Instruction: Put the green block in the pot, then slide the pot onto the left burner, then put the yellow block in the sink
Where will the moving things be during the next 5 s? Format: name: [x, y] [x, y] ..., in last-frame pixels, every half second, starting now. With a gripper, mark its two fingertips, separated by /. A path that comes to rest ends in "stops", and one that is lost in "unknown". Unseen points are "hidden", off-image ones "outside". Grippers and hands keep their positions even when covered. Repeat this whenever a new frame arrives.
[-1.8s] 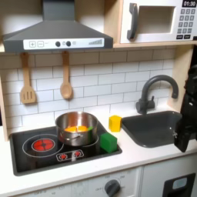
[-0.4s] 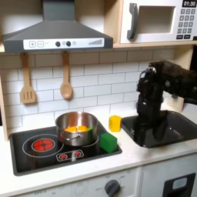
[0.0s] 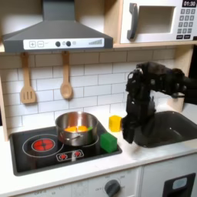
green block: [109, 143] [109, 143] [109, 143] [109, 143] [109, 143] [109, 143] [110, 143] [112, 143] [115, 140] [116, 128] [110, 117]
gripper: [131, 140]/[145, 134] [120, 144]/[133, 138] [112, 147]/[126, 141] [108, 147]/[121, 141] [105, 146]/[118, 141] [104, 145]/[117, 140] [103, 147]/[116, 143] [105, 149]/[116, 144] [109, 148]/[116, 145] [110, 134]/[117, 131] [106, 122]/[112, 120]

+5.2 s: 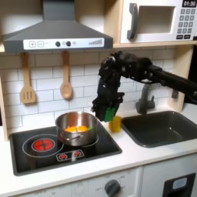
green block: [107, 113] [93, 116] [84, 116] [81, 110] [80, 110] [79, 116] [78, 124] [77, 133] [76, 134] stops
gripper: [102, 119]/[108, 116] [88, 119]/[95, 116] [79, 120]/[85, 117] [76, 113]/[83, 110] [75, 115]/[81, 112] [74, 120]/[81, 117] [70, 127]/[77, 124] [67, 131]/[80, 125] [67, 128]/[80, 122] [75, 119]/[88, 113] [84, 113]/[97, 108]

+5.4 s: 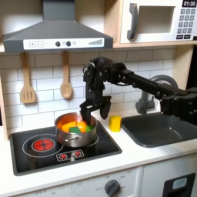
green block: [75, 134] [77, 134] [78, 135] [78, 136] [80, 138] [81, 141] [81, 141] [72, 144] [66, 146] [61, 145] [56, 143]
steel pot: [76, 130] [78, 130] [79, 131] [79, 131] [78, 134] [78, 137] [77, 139] [68, 141] [61, 143] [56, 142] [51, 139]
toy carrot: [77, 128] [78, 128] [79, 129] [79, 129] [77, 132] [76, 134] [74, 135] [66, 137] [59, 139] [54, 138] [49, 135]
gripper: [87, 120]/[101, 115] [93, 130]/[106, 125] [94, 135]/[107, 129] [93, 136]/[101, 133] [97, 134]/[98, 133] [98, 133]/[98, 133] [94, 131]/[94, 130] [85, 133]/[86, 133] [81, 134]/[81, 134] [75, 133]/[75, 133] [70, 130]/[70, 129]

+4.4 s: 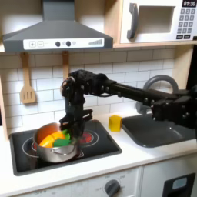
green block: [62, 145] [57, 143] [53, 144] [49, 144] [46, 143] [44, 143] [42, 143] [42, 143] [43, 143] stops
steel pot: [56, 142] [52, 140] [48, 141] [44, 140] [40, 140] [38, 139] [37, 139] [36, 139] [38, 139] [39, 138] [40, 138]
toy carrot: [54, 139] [50, 136] [46, 137] [43, 137] [39, 136] [37, 136] [36, 136] [36, 136] [36, 135] stops
gripper: [76, 134]/[76, 134] [71, 130]/[71, 130] [67, 131]/[67, 130] [63, 132]/[63, 132] [60, 130]/[60, 130] [58, 130]/[58, 129] [57, 131]/[58, 131] [57, 131]/[57, 131] [59, 132]/[65, 130] [60, 119]/[75, 114] [72, 114]/[86, 109]

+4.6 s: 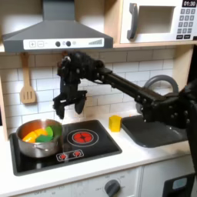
gripper: [61, 116]/[76, 111] [75, 115]/[89, 110] [88, 115]/[101, 111] [97, 112]/[111, 108] [106, 113]/[119, 109] [110, 116]/[124, 112] [110, 120]/[123, 117] [108, 123]/[121, 119] [107, 122]/[120, 118] [106, 123]/[119, 120] [105, 122]/[119, 119]

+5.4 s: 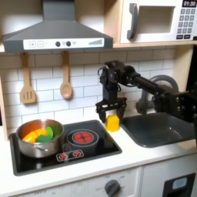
yellow block: [113, 124] [113, 124] [113, 124] [113, 124] [113, 124] [113, 124] [113, 123] [113, 120] [117, 118] [125, 118] [133, 118]
gripper: [104, 120]/[117, 116] [104, 128]/[118, 124] [105, 130]/[118, 127] [104, 130]/[118, 126] [104, 127]/[117, 124] [103, 126]/[116, 123] [105, 126]/[116, 123] [106, 126]/[116, 123] [111, 116]/[121, 114] [120, 113]/[129, 111] [126, 114]/[136, 112]

